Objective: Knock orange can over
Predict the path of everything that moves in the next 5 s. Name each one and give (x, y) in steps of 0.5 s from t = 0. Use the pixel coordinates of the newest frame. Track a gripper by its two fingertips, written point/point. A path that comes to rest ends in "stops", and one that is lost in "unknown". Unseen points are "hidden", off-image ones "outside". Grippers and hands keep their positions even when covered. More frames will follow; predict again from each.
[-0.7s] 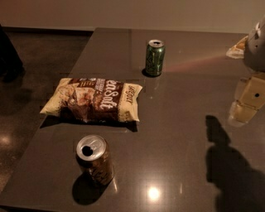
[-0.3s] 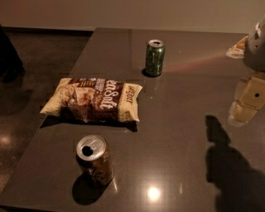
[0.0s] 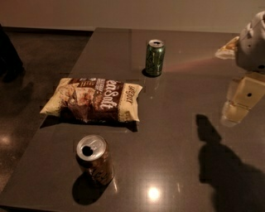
orange soda can: (95, 160) (95, 160) (95, 160) (95, 160) (95, 160) (95, 160) (95, 160) (95, 160) (94, 161) (96, 158) (103, 147)
robot gripper: (216, 55)/(225, 124) (186, 67)/(199, 138) (160, 82)/(177, 158) (136, 92)/(155, 176) (117, 101)/(137, 187) (104, 107)/(125, 194) (97, 112)/(118, 200) (89, 118)/(114, 207) (83, 133)/(103, 198) (82, 142)/(95, 182) (89, 132)/(100, 166)

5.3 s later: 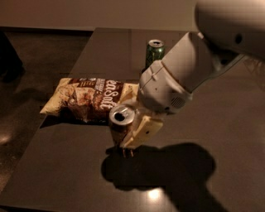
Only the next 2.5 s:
orange soda can: (125, 129) (150, 114) (167, 108) (174, 108) (177, 110) (177, 113)
robot gripper: (114, 110)/(123, 147) (140, 93)/(149, 129) (155, 90)/(166, 123) (161, 94)/(177, 126) (164, 99)/(183, 129) (163, 104)/(185, 133)

